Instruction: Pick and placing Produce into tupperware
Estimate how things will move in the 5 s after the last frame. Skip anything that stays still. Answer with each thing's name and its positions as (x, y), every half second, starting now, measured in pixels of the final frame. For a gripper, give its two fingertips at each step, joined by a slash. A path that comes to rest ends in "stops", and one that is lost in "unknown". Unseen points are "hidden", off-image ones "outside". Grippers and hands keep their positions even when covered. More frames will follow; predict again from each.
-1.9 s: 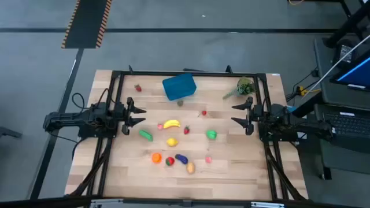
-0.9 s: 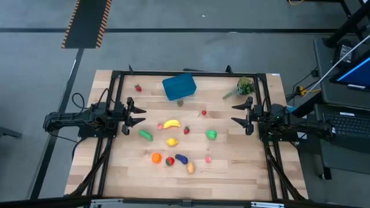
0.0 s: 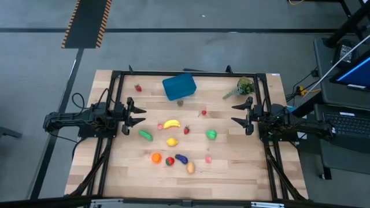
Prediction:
robot's left gripper: (147, 112)/(146, 119) (147, 112)/(146, 119) (147, 112)/(146, 119) (147, 112)/(146, 119) (146, 105)/(147, 111) (145, 101)/(146, 107) (152, 101)/(154, 108) (158, 105)/(158, 112) (157, 109)/(157, 115) (158, 111)/(158, 117) (158, 112)/(158, 118)
robot's right gripper: (231, 118)/(232, 108) (231, 118)/(232, 108) (231, 118)/(232, 108) (231, 118)/(232, 108) (231, 118)/(232, 108) (234, 116)/(234, 105) (225, 114)/(225, 103) (217, 114)/(218, 103) (215, 120)/(216, 110) (213, 129)/(214, 119) (213, 137)/(213, 127)

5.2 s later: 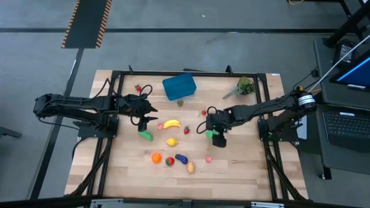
green bell pepper: (212, 135) (212, 135) (212, 135) (212, 135) (212, 135) (212, 133) hidden hidden (224, 112) (227, 116) (230, 120)
robot's right gripper: (213, 138)/(214, 128) (212, 141)/(213, 131) (208, 142)/(210, 132) (210, 142)/(212, 132) (210, 140)/(211, 133) (211, 139)/(213, 132) (210, 129)/(212, 121) (217, 117)/(220, 109) (222, 117)/(224, 109) (226, 121)/(226, 113) (229, 128)/(227, 119)

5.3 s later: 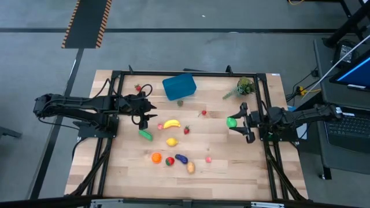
green bell pepper: (231, 122) (230, 110) (221, 106) (209, 98) (197, 88) (189, 81) (187, 78) (185, 78) (185, 79) (184, 81) (183, 82)
robot's right gripper: (229, 128)/(227, 119) (226, 112)/(227, 105) (217, 111)/(219, 103) (204, 103)/(204, 96) (193, 91)/(193, 85) (187, 83)/(188, 77) (185, 79)/(185, 74) (185, 82)/(185, 77) stops

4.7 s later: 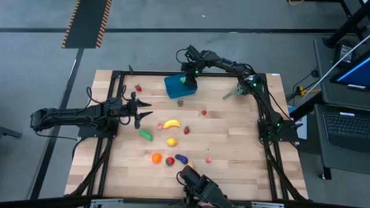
robot's right gripper: (184, 85)/(185, 80) (185, 85)/(186, 79) (187, 79)/(187, 73) (194, 83)/(195, 77) (209, 102)/(208, 94) (212, 113)/(211, 105) (210, 113)/(209, 105) (208, 115)/(208, 107) (206, 114)/(205, 106) stops

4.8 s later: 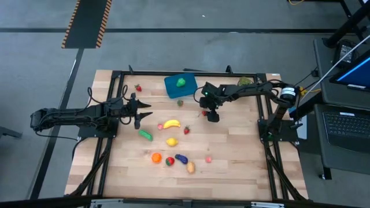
red cherry: (204, 113) (204, 113) (204, 113) (201, 112) (182, 124) stops
robot's right gripper: (205, 116)/(204, 108) (205, 115)/(204, 109) (204, 115)/(204, 111) (204, 114)/(204, 113) (203, 114)/(203, 113) (196, 118)/(196, 111) (189, 121)/(187, 112) (184, 121)/(182, 112) (184, 127)/(182, 120) stops

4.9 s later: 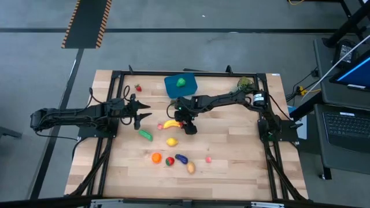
red cherry: (182, 123) (182, 123) hidden hidden hidden (213, 102) (216, 99) (212, 94) (206, 89) (201, 84) (197, 77)
robot's right gripper: (182, 128)/(180, 121) (182, 127)/(181, 123) (185, 127)/(184, 124) (186, 115)/(186, 112) (201, 106)/(201, 102) (211, 106)/(212, 102) (214, 101)/(213, 98) (218, 102)/(217, 99) (214, 101)/(213, 97) (200, 90)/(199, 86) (197, 77)/(198, 74)

